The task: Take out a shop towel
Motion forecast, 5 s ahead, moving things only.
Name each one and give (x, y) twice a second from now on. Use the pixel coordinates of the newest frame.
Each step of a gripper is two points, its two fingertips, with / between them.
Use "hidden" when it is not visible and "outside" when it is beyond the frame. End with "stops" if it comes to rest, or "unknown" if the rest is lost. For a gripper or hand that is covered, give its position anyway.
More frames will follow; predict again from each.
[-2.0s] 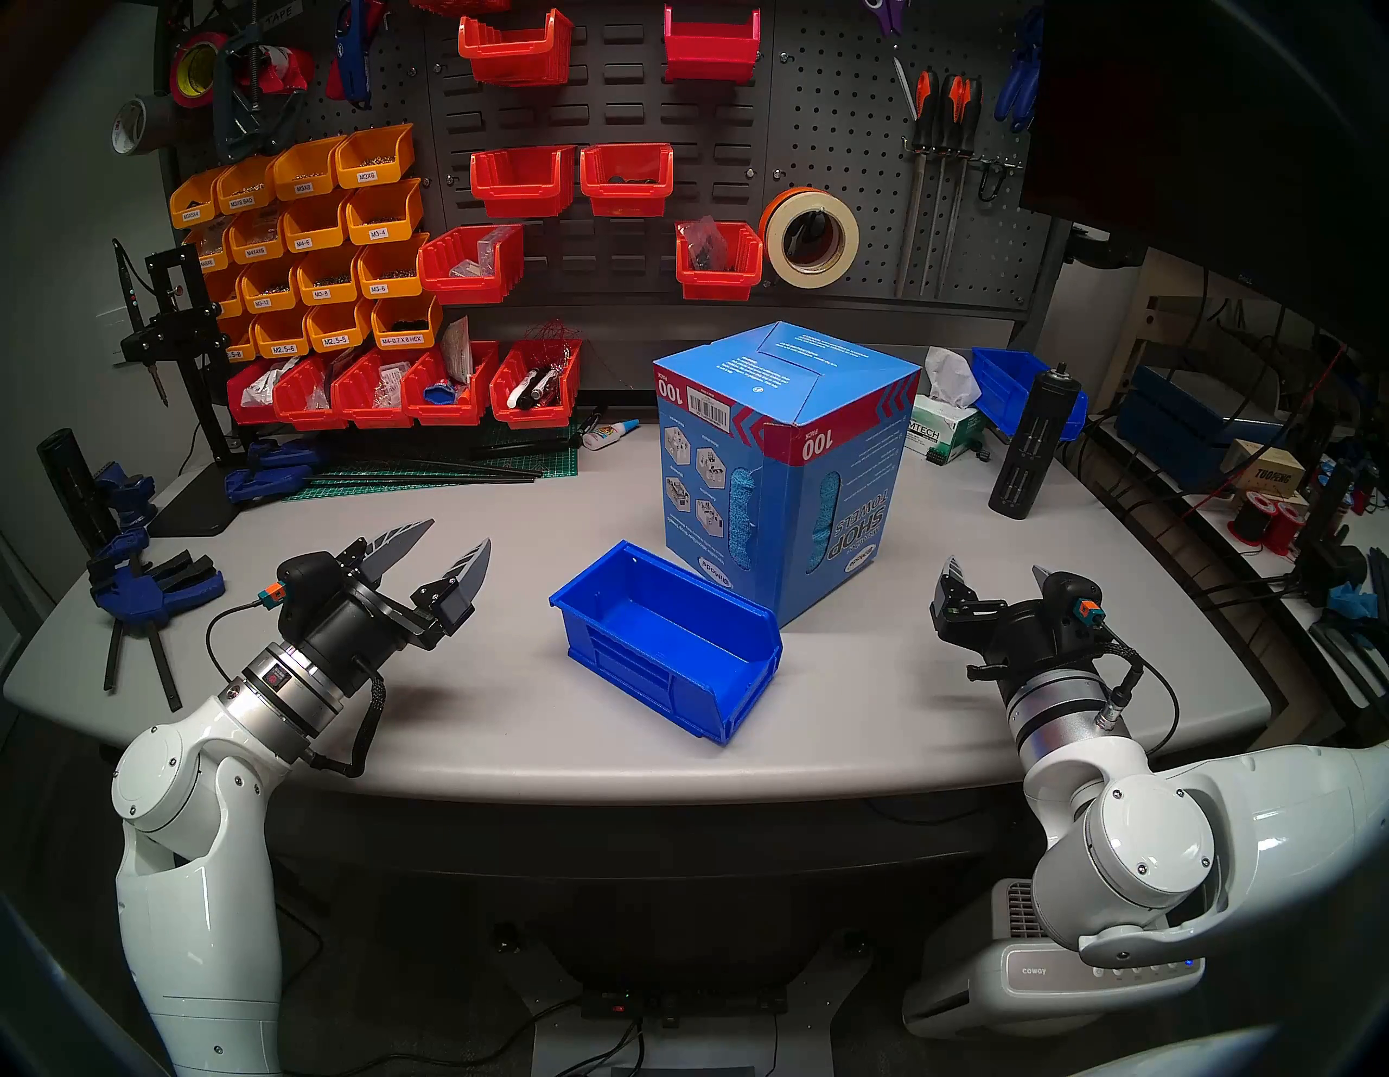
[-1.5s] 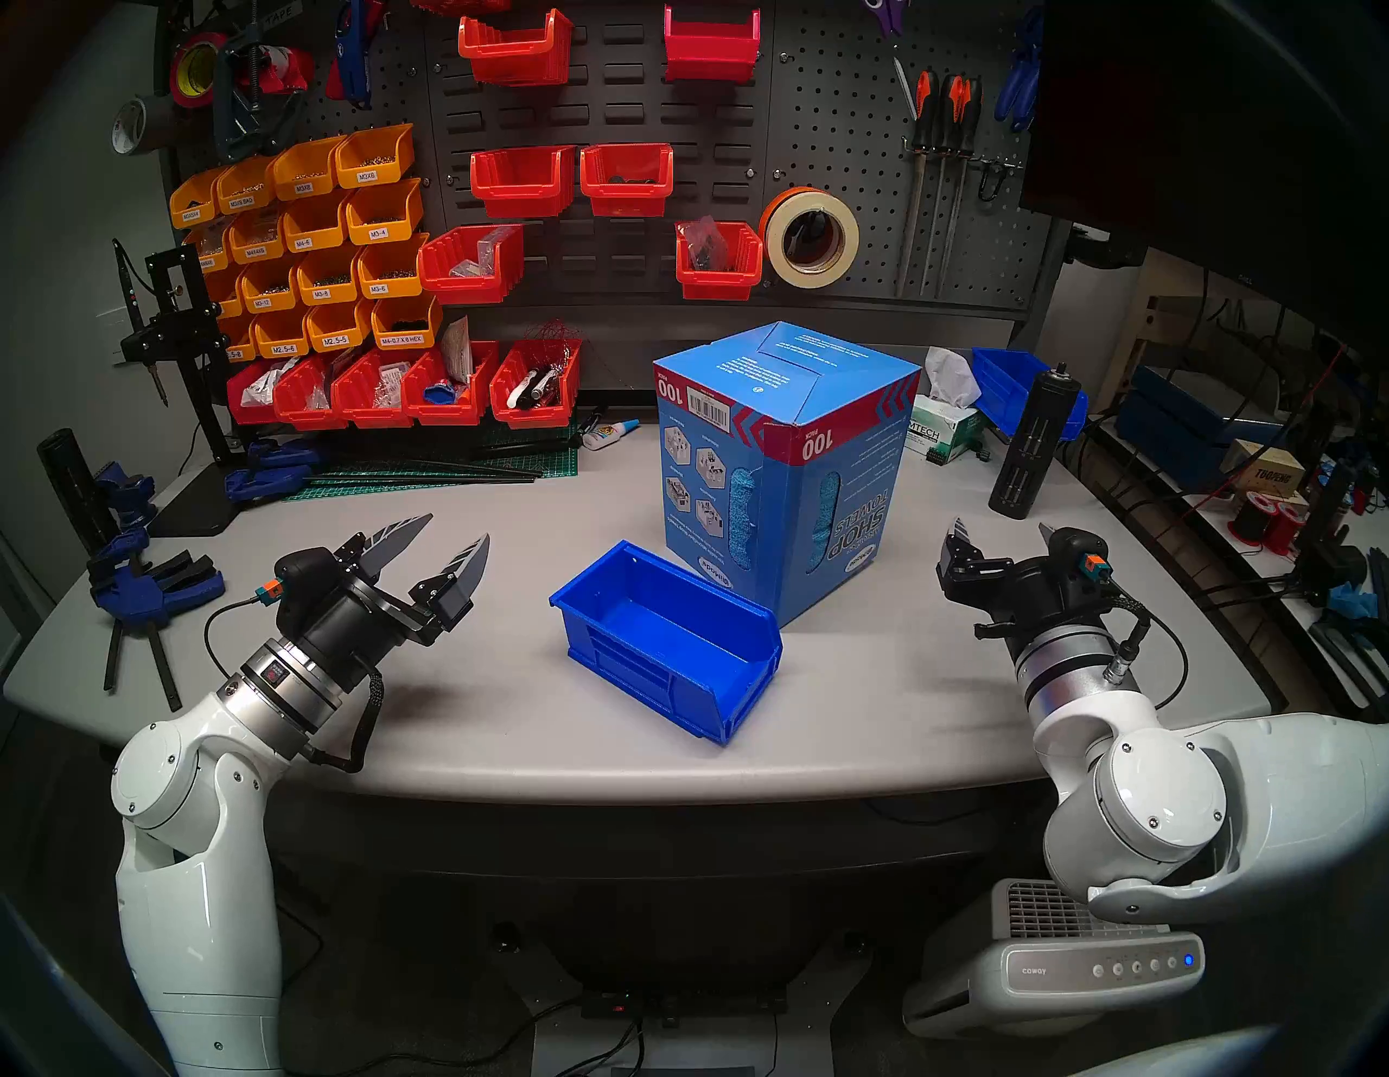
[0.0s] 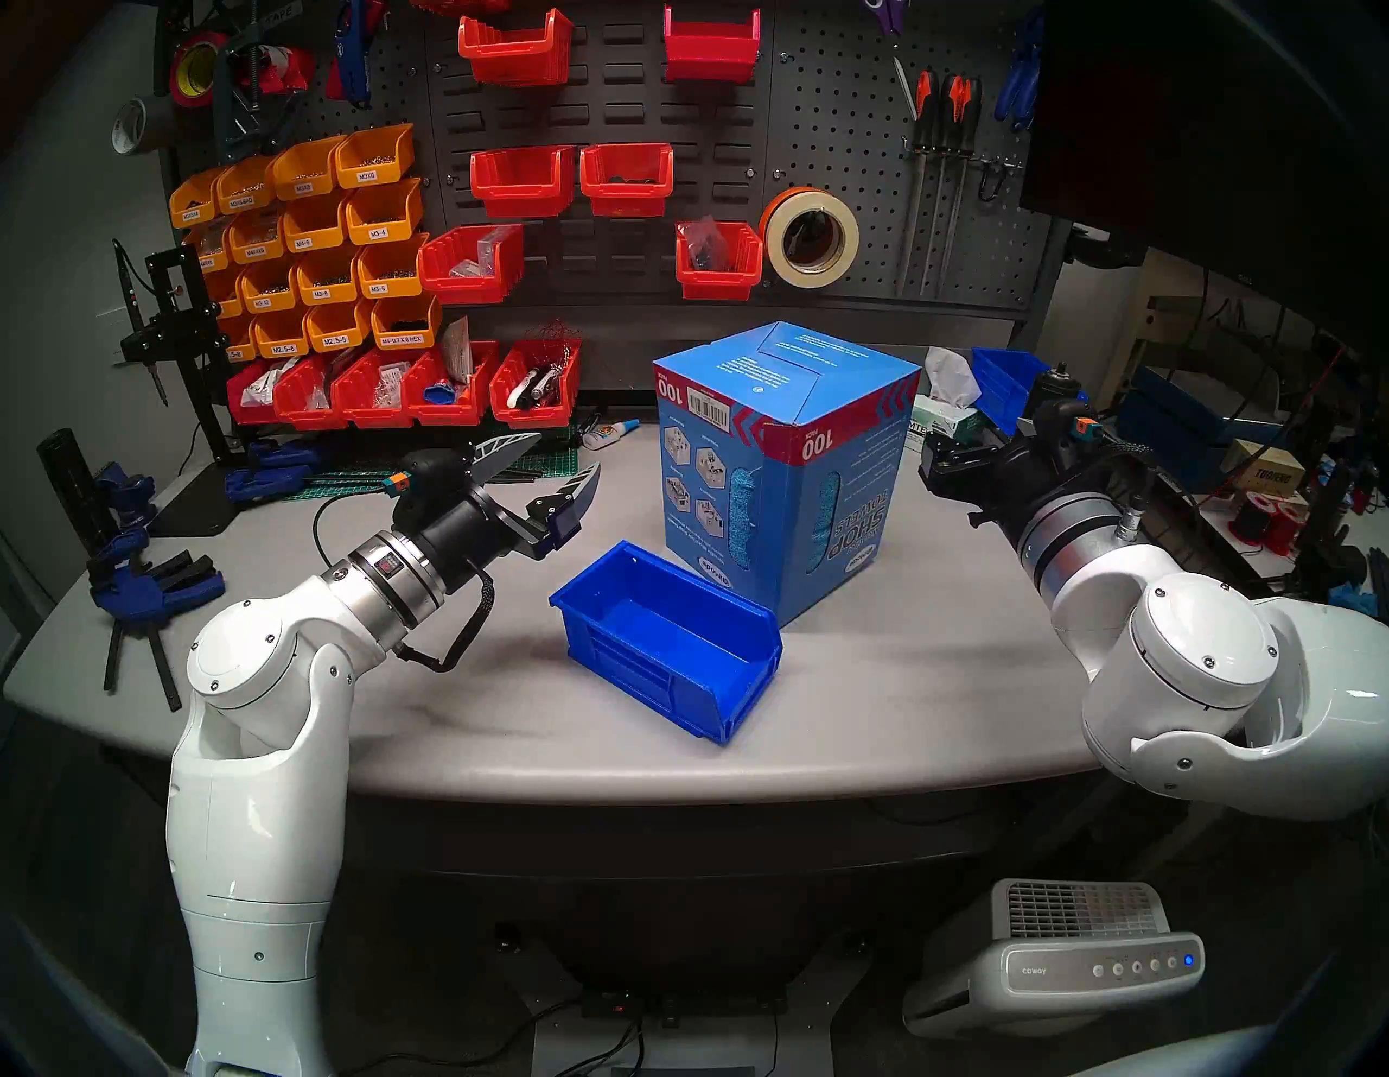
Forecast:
robot's left gripper: (511, 449)/(569, 481) (541, 437)/(595, 472) (552, 432)/(603, 468) (595, 451)/(643, 487) (655, 473)/(703, 513) (655, 464)/(706, 502) (633, 459)/(684, 494) (622, 460)/(675, 492) (619, 460)/(672, 492) stops
robot's right gripper: (1034, 434)/(949, 436) (1035, 410)/(949, 412) (1036, 443)/(952, 443) (1062, 454)/(981, 453) (1089, 443)/(1011, 443) (1086, 428)/(1012, 433) (1078, 414)/(1009, 428) (1037, 382)/(973, 412) (1025, 388)/(972, 432) (978, 376)/(941, 438) (966, 381)/(951, 456)

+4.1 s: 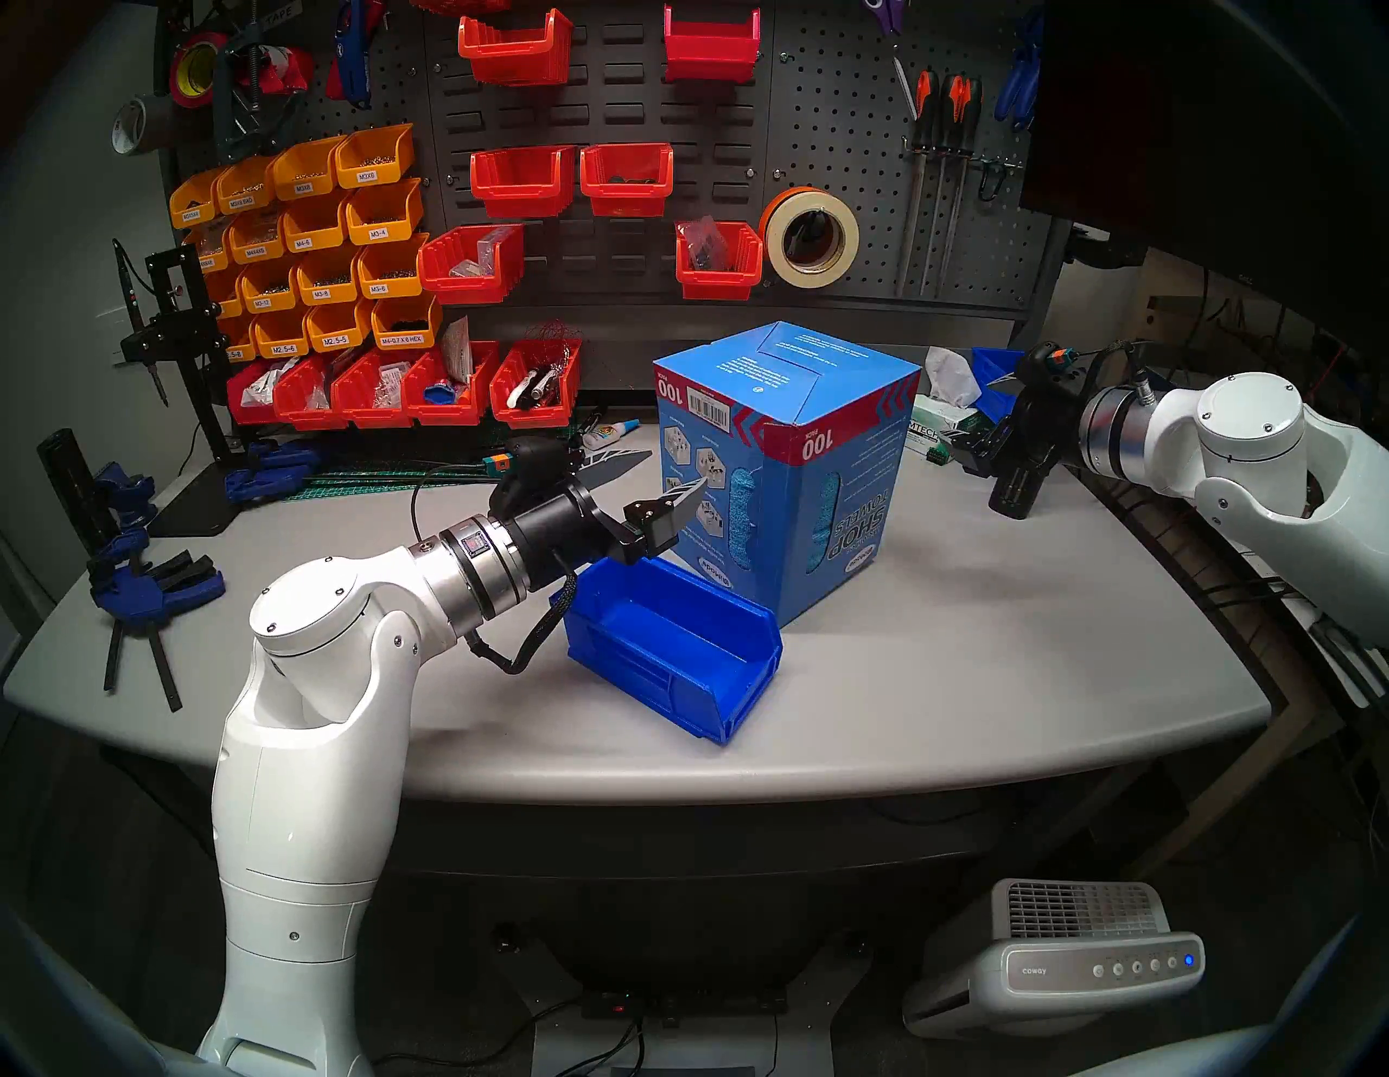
blue shop towel box: (786, 465) (781, 465) (779, 465) (779, 465) (779, 465) (779, 465) (779, 465) (779, 465) (777, 463) (765, 460) (745, 454)
robot's left gripper: (619, 461)/(673, 493) (618, 462)/(671, 493) (609, 460)/(664, 492) (612, 467)/(667, 496) (604, 461)/(660, 491) (601, 464)/(657, 495) (615, 478)/(669, 516) (634, 481)/(686, 520) (644, 483)/(696, 524) (645, 495)/(695, 537) (641, 496)/(691, 536)
robot's right gripper: (1018, 386)/(968, 433) (972, 375)/(939, 441) (963, 385)/(952, 461) (962, 389)/(966, 463) (950, 377)/(956, 439) (937, 381)/(940, 439) (933, 382)/(935, 439) (936, 388)/(940, 445) (927, 388)/(930, 444) (895, 375)/(895, 429) (873, 362)/(873, 415)

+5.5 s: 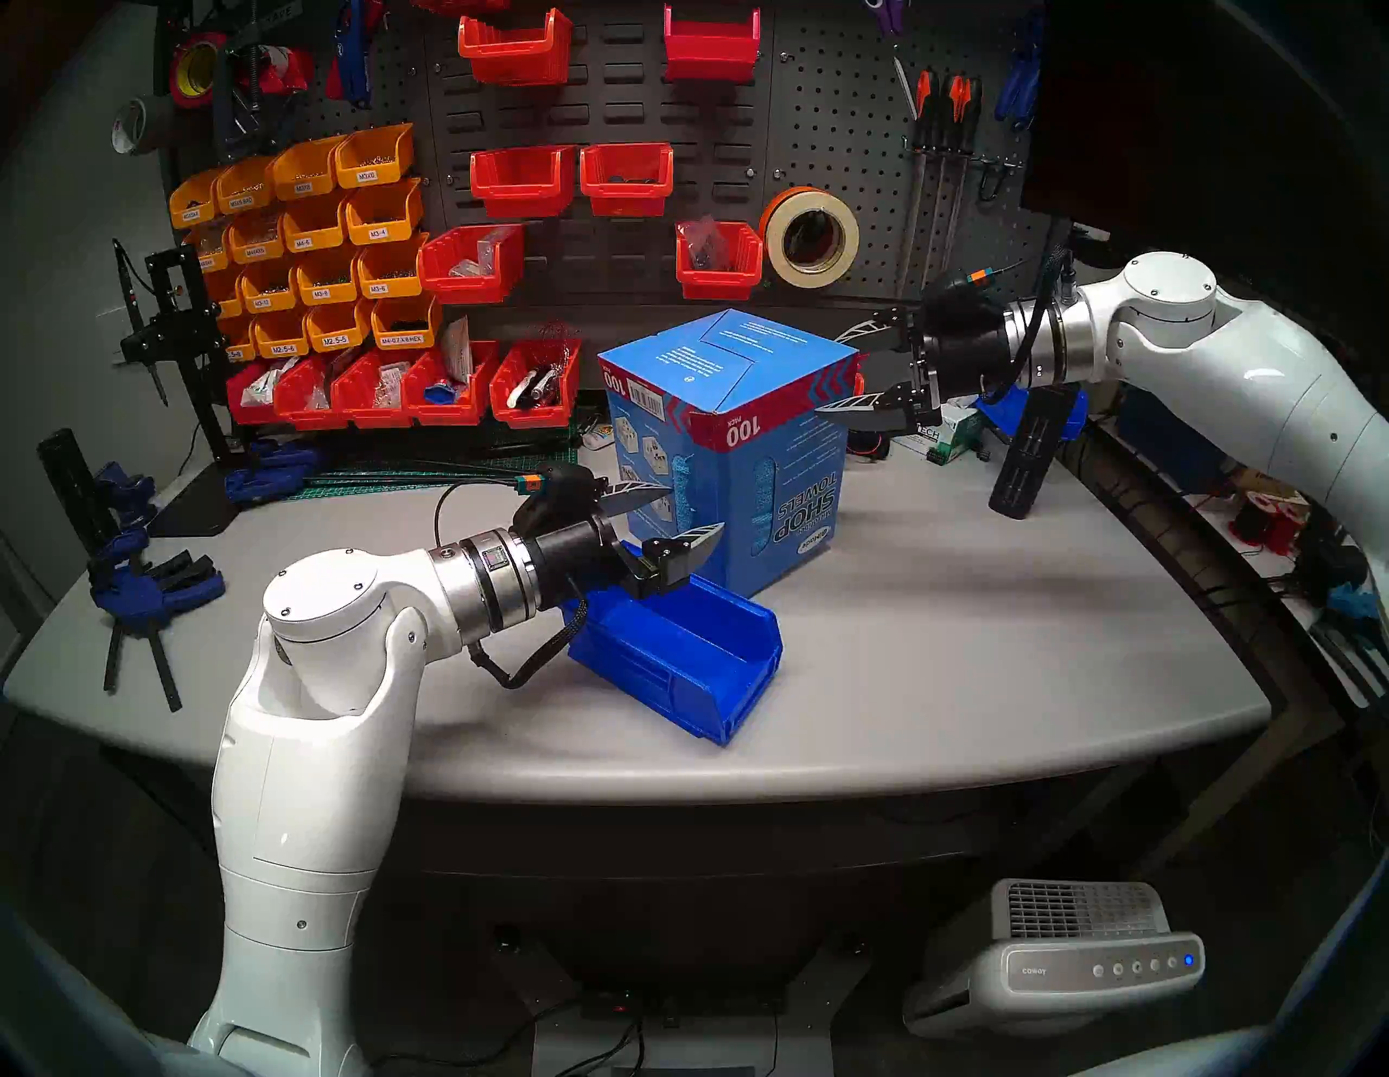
blue shop towel box: (729, 447) (736, 451) (742, 454) (743, 455) (744, 455) (744, 456) (747, 458) (753, 458) stops
robot's left gripper: (641, 494)/(690, 534) (663, 499)/(715, 539) (649, 505)/(715, 535) (649, 514)/(721, 537) (667, 489)/(739, 520) (672, 495)/(743, 535) (673, 502)/(744, 551) (670, 503)/(744, 547) (659, 499)/(736, 529) (653, 511)/(730, 536) (663, 509)/(742, 533)
robot's right gripper: (860, 351)/(860, 406) (869, 354)/(868, 410) (879, 369)/(876, 426) (883, 379)/(881, 437) (887, 382)/(883, 439) (892, 386)/(888, 443) (895, 388)/(892, 446) (904, 392)/(901, 451) (905, 394)/(903, 454) (908, 395)/(906, 457) (916, 398)/(914, 460)

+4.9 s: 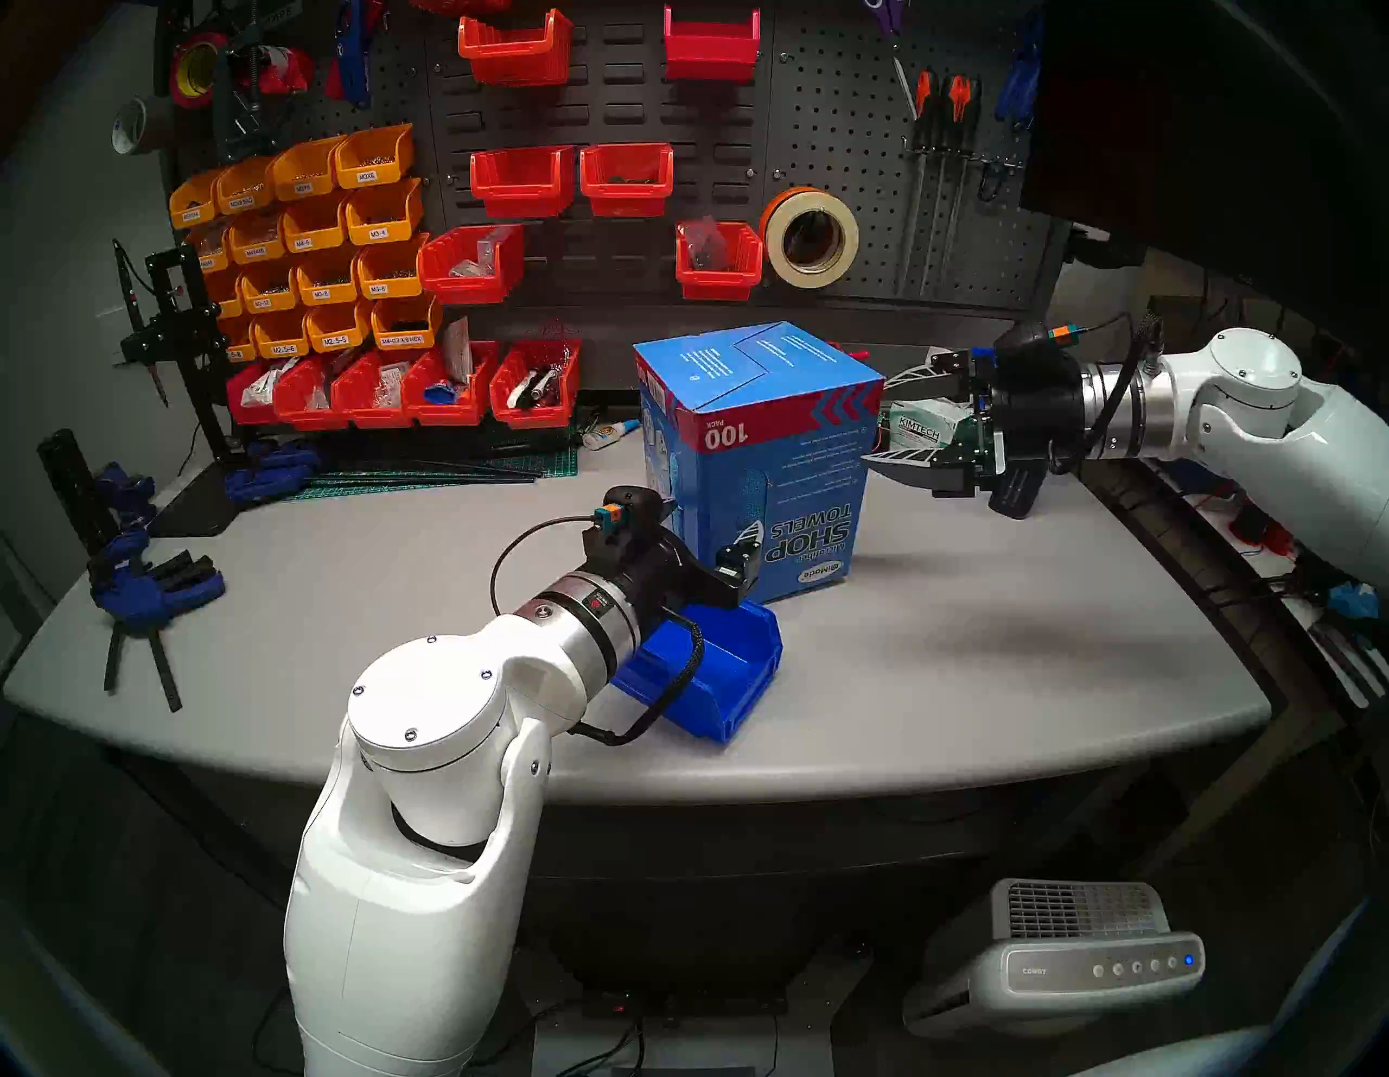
blue shop towel box: (757, 458) (760, 458) (760, 458) (759, 456) (757, 452) (731, 423) (734, 413) (734, 429) (731, 439) (714, 446) (694, 462)
robot's left gripper: (660, 510)/(739, 535) (669, 509)/(749, 531) (687, 515)/(730, 526) (693, 513)/(721, 520) (689, 486)/(717, 494) (661, 415)/(690, 423) (662, 389)/(690, 399) (668, 385)/(695, 402) (672, 397)/(692, 422) (679, 399)/(689, 424) (676, 411)/(677, 425)
robot's right gripper: (914, 398)/(912, 460) (925, 402)/(924, 465) (932, 404)/(932, 467) (933, 403)/(932, 466) (929, 408)/(927, 471) (926, 412)/(923, 475) (926, 413)/(923, 474) (925, 416)/(922, 478) (922, 425)/(918, 486) stops

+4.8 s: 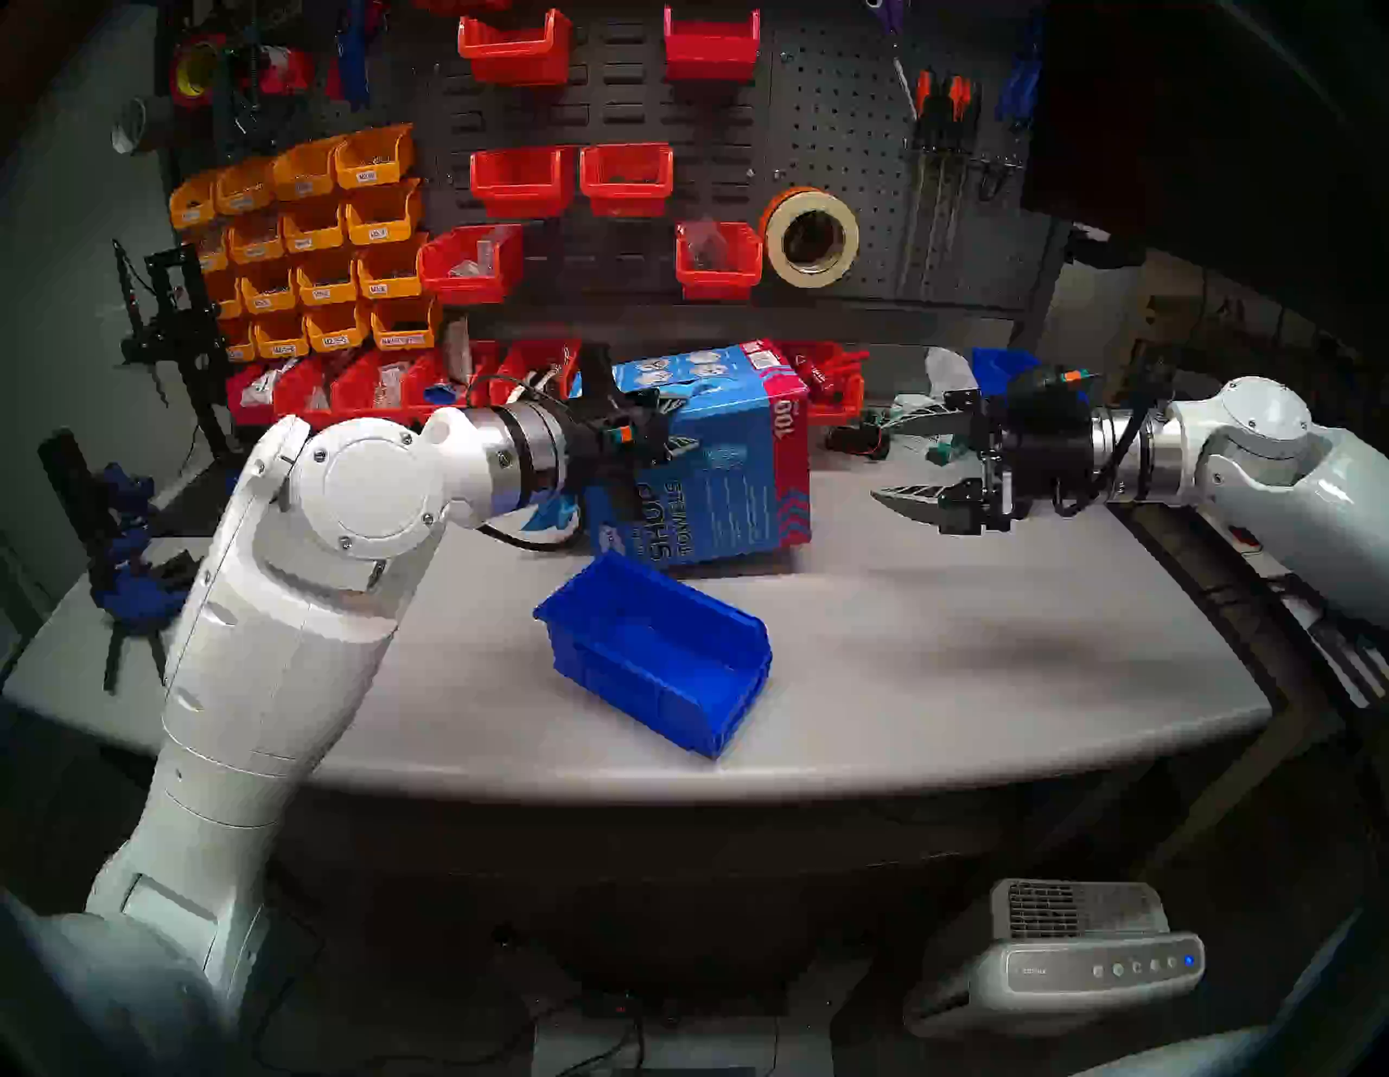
blue shop towel box: (694, 458) (694, 467) (694, 476) (693, 486) (689, 496) stops
robot's left gripper: (672, 406)/(677, 431) (686, 391)/(683, 438) (671, 329)/(684, 421) (656, 421)/(661, 518) (669, 412)/(667, 516) (646, 356)/(659, 461) (565, 374)/(594, 465) (513, 389)/(550, 474) (492, 394)/(534, 477) (471, 387)/(519, 470) (436, 391)/(490, 468)
robot's right gripper: (926, 434)/(921, 496) (926, 433)/(921, 496) (929, 433)/(923, 495) (930, 423)/(924, 485) (923, 416)/(917, 478) (920, 374)/(919, 437) (858, 358)/(863, 421) (786, 389)/(790, 452) (748, 410)/(743, 476) (730, 431)/(722, 501) (732, 422)/(724, 491)

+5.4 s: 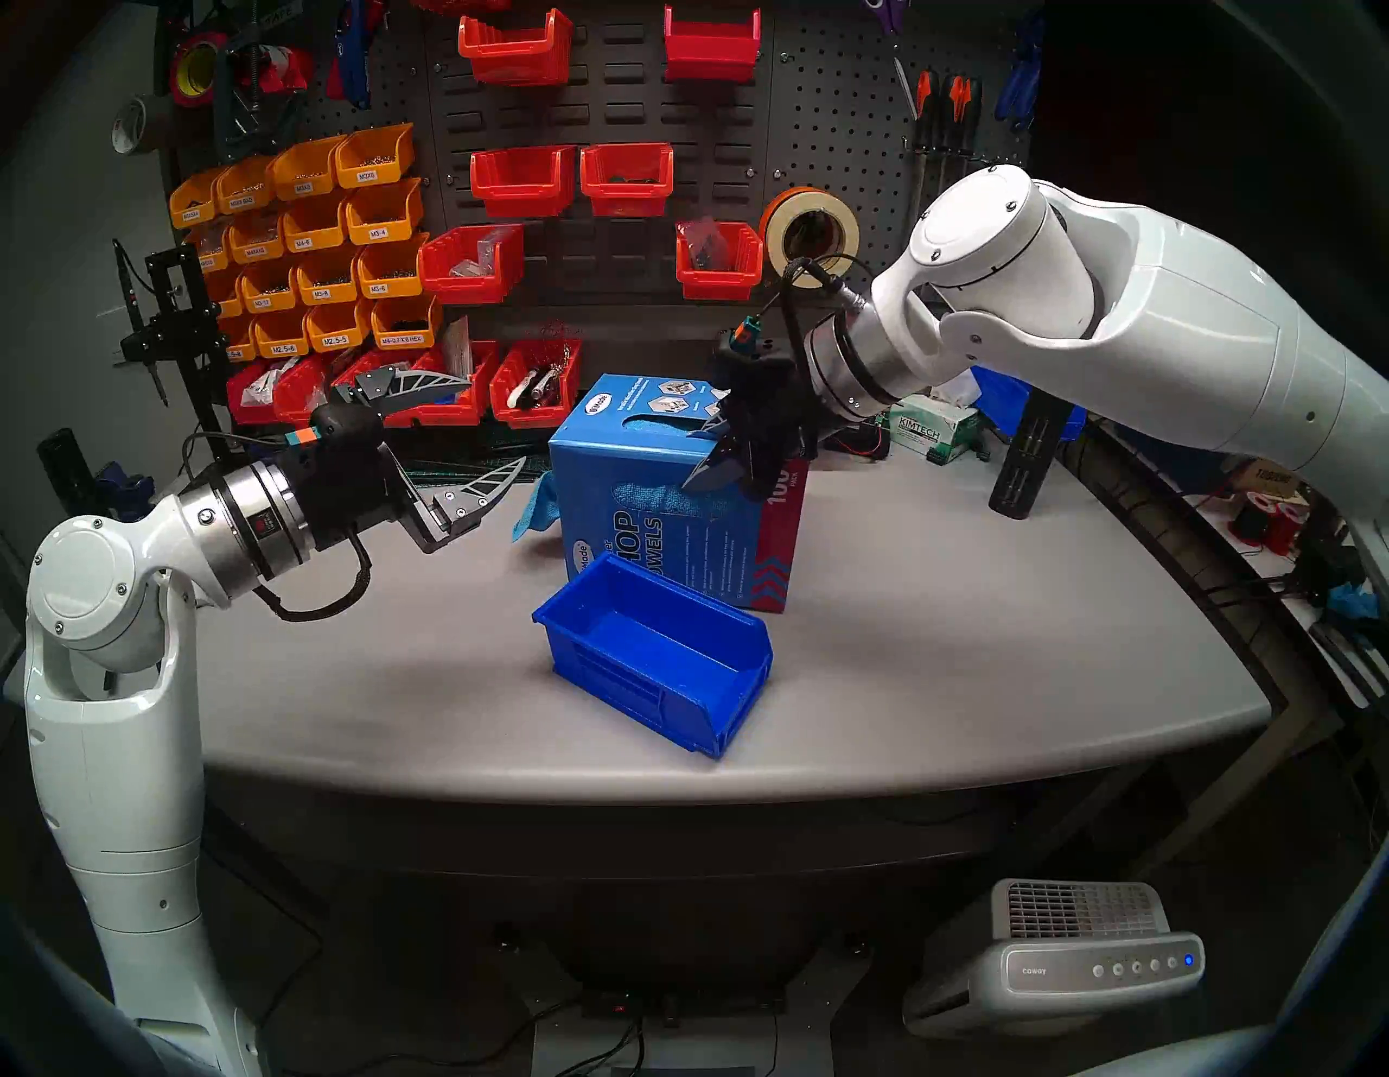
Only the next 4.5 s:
blue shop towel box: (681, 491) (671, 473) (662, 455) (646, 441) (656, 433) (682, 433) (702, 440) (720, 448) (743, 463) (754, 475)
blue plastic bin: (655, 651) (655, 651) (655, 651) (655, 651) (655, 651) (655, 651) (655, 651) (655, 651) (631, 666) (604, 679)
robot's left gripper: (430, 393)/(484, 469) (453, 399)/(504, 476) (465, 394)/(515, 472) (459, 386)/(510, 465) (483, 392)/(532, 472) (484, 390)/(534, 470) (495, 393)/(544, 474) (504, 395)/(554, 476) stops
robot's right gripper: (719, 437)/(715, 460) (708, 424)/(700, 444) (720, 393)/(708, 411) (698, 383)/(684, 401) (715, 398)/(700, 416) (735, 421)/(718, 439) (752, 448)/(734, 464) (776, 472)/(757, 488) (788, 564)/(770, 578) (818, 546)/(758, 595)

